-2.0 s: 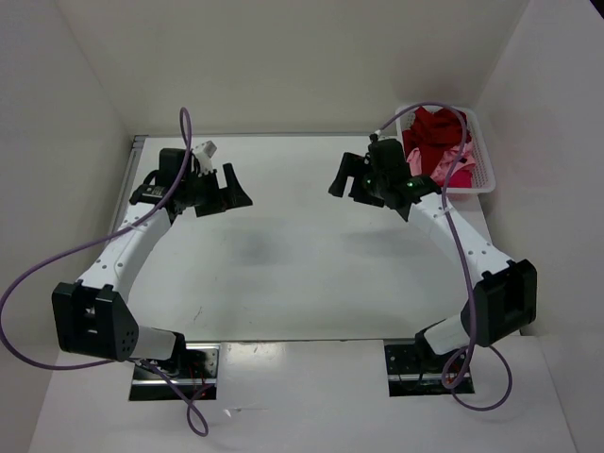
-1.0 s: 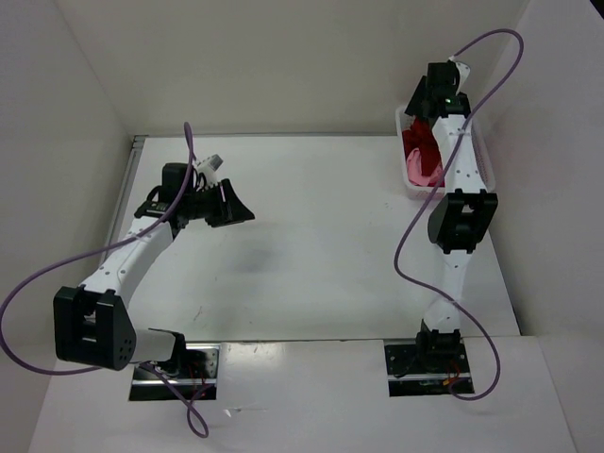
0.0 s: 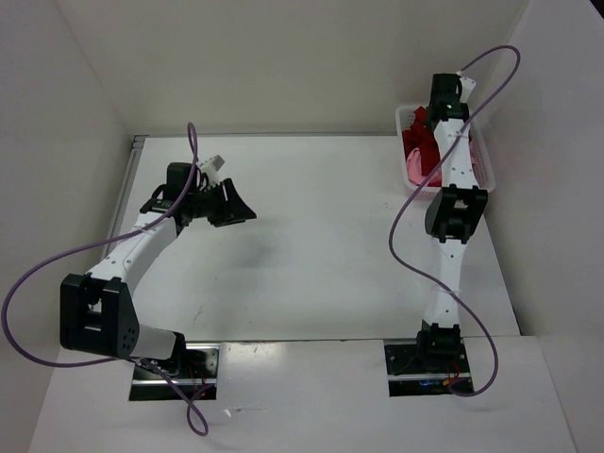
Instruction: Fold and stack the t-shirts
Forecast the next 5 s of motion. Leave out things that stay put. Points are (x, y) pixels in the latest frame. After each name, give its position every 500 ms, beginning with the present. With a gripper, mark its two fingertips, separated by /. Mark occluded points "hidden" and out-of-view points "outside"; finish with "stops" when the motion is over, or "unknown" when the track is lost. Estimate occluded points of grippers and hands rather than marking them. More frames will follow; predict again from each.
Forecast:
dark red t-shirt: (434, 139) (434, 139) (434, 139) (434, 139) (435, 130) (417, 74) (316, 218) (298, 255) (294, 244) stops
robot's left gripper: (246, 219)/(256, 215) (245, 207)/(257, 203) (245, 207)/(257, 203) (246, 209)/(258, 205) (246, 209)/(258, 204) (244, 191)/(256, 186) (215, 183)/(226, 173) (240, 212)/(256, 207) (268, 196)/(288, 196) (300, 193)/(322, 196) (306, 192)/(309, 192)
robot's right gripper: (438, 129)/(438, 129) (458, 60)/(463, 62) (422, 126)/(440, 133) (426, 134)/(436, 138) (432, 117)/(432, 117) outside (356, 55)/(356, 55) (333, 134)/(333, 134) (324, 139)/(331, 141) (353, 236)/(370, 244) (332, 251)/(352, 259)

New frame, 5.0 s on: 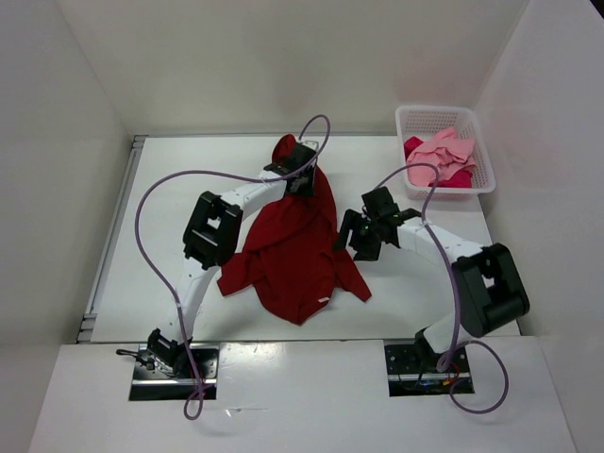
dark red t-shirt: (294, 244) (283, 226) (272, 208) (263, 196) (263, 196) (262, 201) (269, 204) stops
robot's left gripper: (306, 192)/(309, 193) (269, 179)/(269, 179) (179, 200)/(179, 200) (161, 223)/(180, 209) (163, 234)/(182, 217) (157, 235)/(169, 218) (171, 244)/(179, 233) (187, 250)/(192, 240) (188, 242)/(188, 242) (178, 245)/(182, 237) (179, 230)/(179, 230)
robot's right gripper: (333, 250)/(352, 258) (331, 253)/(331, 253) (323, 163)/(333, 167) (343, 212)/(350, 214) (343, 214)/(348, 216) (357, 183)/(357, 183) (356, 209)/(356, 209) (354, 208)/(354, 208) (353, 209)/(353, 209) (356, 208)/(356, 208) (359, 208)/(359, 208)

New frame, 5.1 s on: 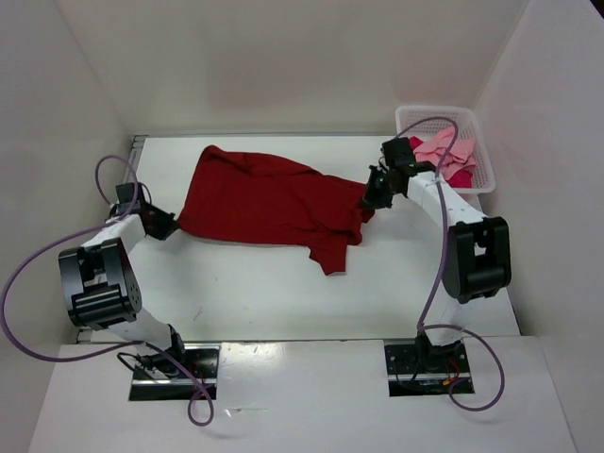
dark red t-shirt: (271, 203) (275, 200) (278, 201) (295, 212) (288, 223) (286, 210) (286, 210) (287, 209) (304, 180) (306, 164) (272, 185)
robot's left gripper: (177, 226)/(177, 226) (166, 209)/(166, 209) (165, 202)/(165, 202) (155, 187)/(155, 187) (157, 194)/(157, 194) (169, 214)/(169, 214) (185, 218)/(185, 218) (186, 219)/(186, 219) (196, 161)/(196, 161) (104, 59)/(104, 59) (151, 123)/(151, 123)
robot's right gripper: (359, 206)/(359, 206) (369, 179)/(369, 179) (361, 175)/(361, 175) (362, 194)/(362, 194) (346, 172)/(346, 172) (355, 216)/(359, 218) (357, 256)/(366, 261) (358, 256)/(358, 256) (370, 159)/(370, 159) (477, 42)/(477, 42) (368, 71)/(368, 71)

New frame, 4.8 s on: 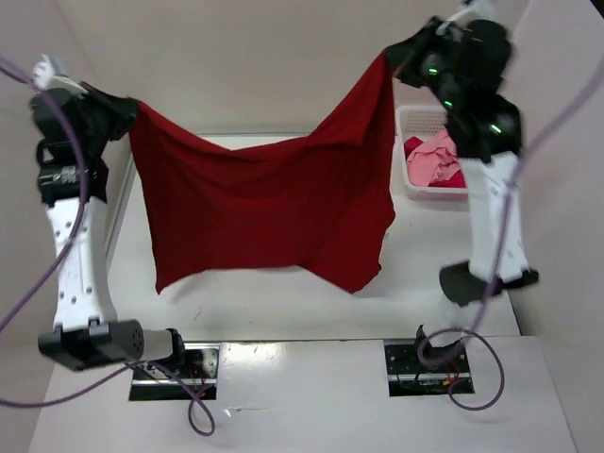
dark red t-shirt: (278, 195) (262, 169) (269, 113) (274, 166) (277, 205) (277, 206) (277, 204) (273, 195) (270, 187) stops
robot's left gripper: (134, 100)/(134, 100) (143, 92)/(143, 92) (114, 80)/(114, 80) (165, 227)/(165, 227) (164, 241)/(164, 241) (164, 229)/(164, 229) (169, 248)/(169, 248) (167, 226)/(167, 226) (165, 210)/(165, 210) (158, 213)/(165, 200) (163, 242)/(168, 233)
robot's right gripper: (387, 49)/(387, 49) (374, 56)/(374, 56) (403, 47)/(403, 47) (377, 235)/(377, 235) (370, 268)/(370, 268) (369, 249)/(369, 249) (371, 261)/(371, 261) (359, 195)/(359, 195) (362, 175)/(362, 175) (360, 183)/(368, 188) (365, 230)/(374, 236)

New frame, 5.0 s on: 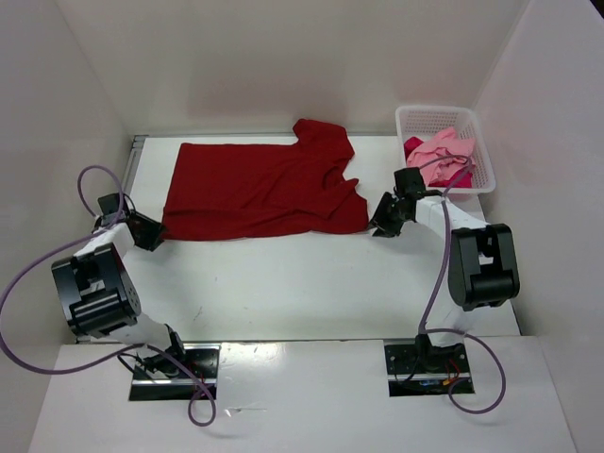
dark red t-shirt: (270, 187) (270, 187) (271, 189) (278, 201) (285, 213) (285, 213) (285, 213) (285, 213) (285, 213) (285, 213) (289, 218)
robot's left gripper: (163, 239)/(167, 230) (166, 240)/(169, 232) (167, 233)/(167, 233) (172, 251)/(172, 251) (169, 272)/(183, 246) (190, 240)/(194, 235) (213, 240)/(217, 236) (205, 241)/(210, 236) (206, 240)/(211, 236) (233, 240)/(239, 237) (226, 260)/(231, 256)
robot's right gripper: (366, 229)/(373, 233) (360, 227)/(368, 233) (365, 227)/(365, 227) (387, 244)/(387, 244) (386, 250)/(399, 259) (357, 248)/(362, 251) (346, 249)/(356, 254) (345, 242)/(345, 242) (322, 211)/(331, 216) (342, 243)/(342, 243) (347, 261)/(347, 261)

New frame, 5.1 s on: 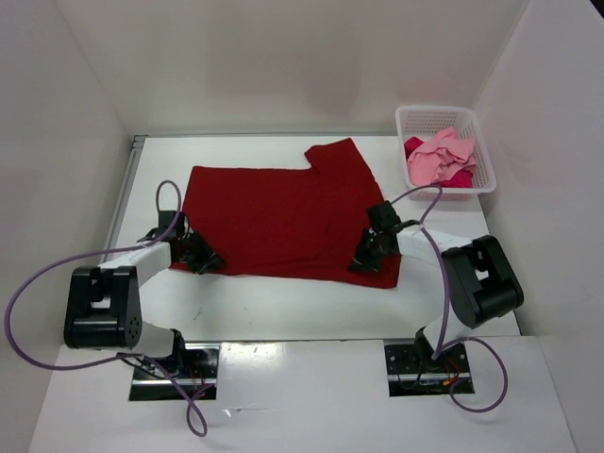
dark red t-shirt: (290, 219) (291, 227) (291, 228) (291, 228) (291, 228) (291, 228) (291, 228) (291, 228) (291, 228) (291, 229) (287, 242)
robot's left gripper: (219, 266)/(223, 262) (209, 217)/(210, 215) (194, 182)/(205, 173) (191, 172)/(198, 167) (192, 172)/(195, 170) (197, 171)/(197, 171) (198, 173)/(198, 173) (199, 174)/(199, 174) (199, 179)/(199, 179) (188, 180)/(188, 180) (181, 186)/(181, 186)
robot's right gripper: (349, 269)/(349, 269) (342, 240)/(342, 240) (331, 208)/(331, 208) (328, 212)/(328, 212) (324, 165)/(333, 169) (339, 150)/(353, 156) (354, 147)/(367, 152) (350, 149)/(354, 151) (352, 151)/(352, 151) (359, 155)/(359, 155) (373, 206)/(373, 206)

